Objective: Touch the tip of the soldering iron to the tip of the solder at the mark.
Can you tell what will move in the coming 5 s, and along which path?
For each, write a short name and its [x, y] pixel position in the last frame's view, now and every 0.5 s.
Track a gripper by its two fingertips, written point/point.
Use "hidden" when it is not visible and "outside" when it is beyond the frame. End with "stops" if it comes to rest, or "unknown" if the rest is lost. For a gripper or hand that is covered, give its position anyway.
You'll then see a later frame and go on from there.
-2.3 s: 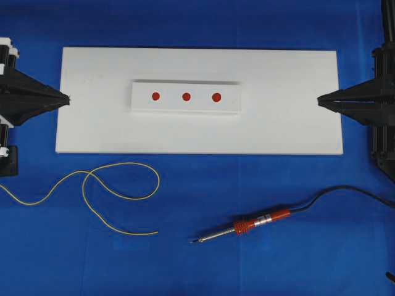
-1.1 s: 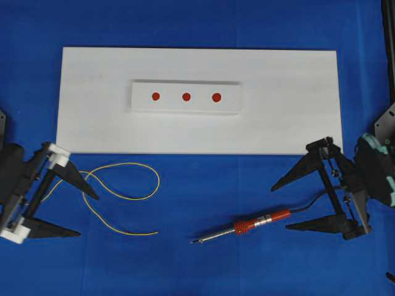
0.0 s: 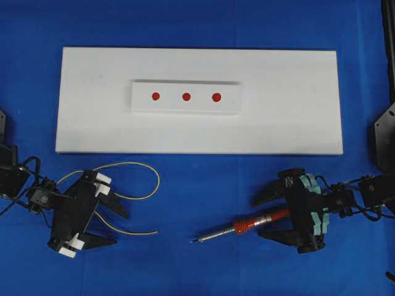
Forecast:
yellow solder wire: [93, 192] [92, 191] [91, 191] [89, 187] [85, 179] [83, 153] [84, 141] stops
red-handled soldering iron: [245, 226] [244, 220] [244, 219] [246, 213] [245, 196] [239, 131] [238, 97] [237, 92] stops
robot's left gripper: [126, 220]/[112, 249] [123, 225]/[121, 228] [122, 225]/[120, 228] [114, 224]/[112, 227] [116, 202]/[115, 206] [128, 129]/[128, 132] [133, 94]/[134, 97] [129, 101]/[130, 104] [124, 109]/[125, 112] [125, 114]/[126, 118] [125, 111]/[126, 114]
robot's right gripper: [264, 240]/[257, 208] [259, 226]/[258, 221] [258, 222]/[257, 217] [265, 218]/[264, 213] [260, 203]/[260, 198] [251, 137]/[251, 131] [250, 102]/[251, 96] stops

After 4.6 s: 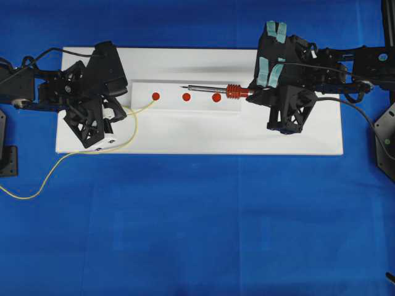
yellow solder wire: [83, 143] [83, 143] [83, 143] [83, 143] [84, 143] [84, 143] [84, 143] [84, 143] [84, 143] [81, 143] [75, 144]
red-handled soldering iron: [236, 92] [235, 93] [235, 94] [219, 95] [209, 98] [205, 99] [205, 99] [205, 99] [205, 99] [205, 99] [209, 98]
robot's left gripper: [126, 114]/[126, 117] [125, 110]/[126, 113] [125, 112]/[126, 115] [126, 112]/[127, 116] [126, 112]/[127, 115] [127, 112]/[128, 116] [127, 112]/[128, 115] [127, 112]/[128, 116] [127, 112]/[128, 116] [121, 109]/[122, 112] [105, 109]/[106, 112]
robot's right gripper: [248, 100]/[249, 95] [248, 103]/[249, 98] [246, 103]/[247, 98] [217, 101]/[218, 96] [215, 106]/[216, 102] stops

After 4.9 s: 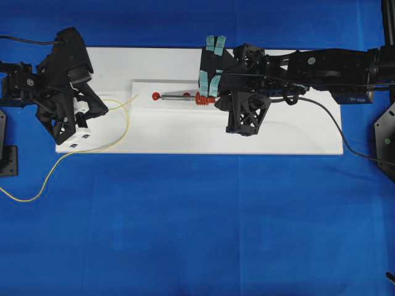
yellow solder wire: [75, 144] [75, 144] [79, 143] [85, 143] [91, 142] stops
red-handled soldering iron: [205, 99] [225, 91] [233, 88] [236, 87] [239, 87] [239, 93] [239, 98] stops
robot's left gripper: [106, 109]/[107, 112] [105, 109]/[106, 112] [107, 109]/[108, 112] [144, 104]/[145, 108] [159, 111]/[160, 114] stops
robot's right gripper: [215, 107]/[216, 102] [236, 97]/[237, 92] [243, 97]/[245, 93] [249, 97]/[250, 92] [251, 96]/[252, 91] [252, 98]/[254, 93] [249, 107]/[250, 102] stops

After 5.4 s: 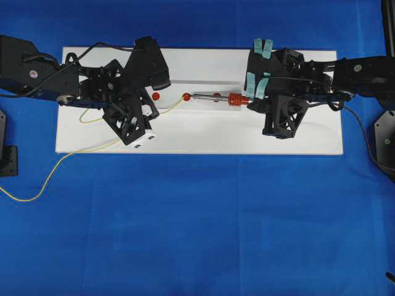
yellow solder wire: [91, 142] [91, 142] [91, 142] [89, 142] [86, 142] [86, 142] [97, 139] [102, 138] stops
red-handled soldering iron: [238, 100] [238, 100] [238, 100] [238, 100] [250, 97] [277, 96] [283, 96] [284, 96] [279, 99] [267, 103] [269, 104]
robot's left gripper: [159, 112]/[160, 116] [159, 112]/[160, 116] [159, 112]/[160, 116] [150, 106]/[151, 110] [149, 106]/[150, 109] [148, 106]/[149, 109] [172, 106]/[173, 109] [193, 112]/[195, 116] [192, 110]/[193, 113] stops
robot's right gripper: [249, 109]/[250, 104] [249, 109]/[250, 104] [249, 109]/[250, 104] [249, 109]/[250, 104] [259, 106]/[260, 102] [292, 106]/[293, 101] [294, 105]/[296, 100] [296, 106]/[298, 101] [294, 109]/[295, 104] [278, 113]/[279, 108] [281, 113]/[282, 108]

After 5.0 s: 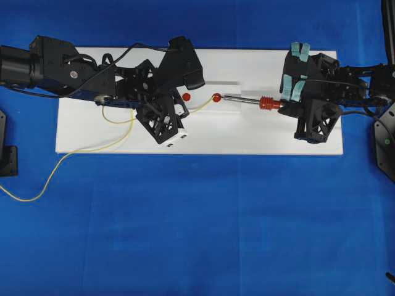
yellow solder wire: [104, 138] [104, 138] [104, 138] [104, 138] [104, 138] [104, 138] [103, 138] [100, 138] [91, 141] [85, 143] [83, 153]
red-handled soldering iron: [269, 104] [270, 104] [270, 104] [270, 104] [270, 104] [270, 104] [270, 104] [270, 104] [270, 103] [284, 96] [292, 121]
robot's left gripper: [190, 111]/[191, 115] [190, 111]/[191, 115] [191, 112]/[193, 115] [191, 113]/[192, 116] [191, 113]/[192, 116] [191, 112]/[192, 115] [191, 112]/[192, 115] [183, 110]/[184, 113] [151, 106]/[152, 110] [141, 108]/[142, 111] [130, 112]/[131, 115]
robot's right gripper: [281, 113]/[282, 108] [282, 113]/[283, 109] [282, 113]/[284, 109] [282, 113]/[284, 109] [282, 113]/[284, 109] [282, 113]/[284, 109] [282, 113]/[284, 109] [282, 113]/[283, 109] [282, 113]/[283, 108] [293, 106]/[294, 102] [304, 104]/[305, 99]

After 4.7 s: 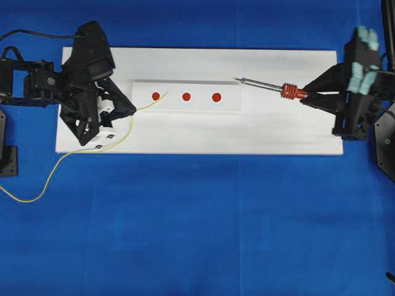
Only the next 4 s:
yellow solder wire: [83, 143] [83, 159] [83, 175] [83, 192] [83, 198] stops
red-handled soldering iron: [293, 92] [292, 140] [283, 182] [261, 215] [251, 230] stops
robot's left gripper: [135, 108]/[136, 112] [126, 131]/[127, 135] [108, 213]/[107, 217] [121, 245]/[120, 249] [121, 245]/[120, 249] [119, 226]/[109, 264] [115, 186]/[101, 227] [80, 124]/[70, 167] [54, 107]/[47, 148]
robot's right gripper: [303, 103]/[304, 98] [303, 124]/[303, 119] [298, 203]/[296, 198] [271, 231]/[269, 226] [263, 237]/[261, 231] [264, 252]/[254, 215] [273, 204]/[263, 161] [314, 137]/[311, 93] [319, 134]/[319, 94]

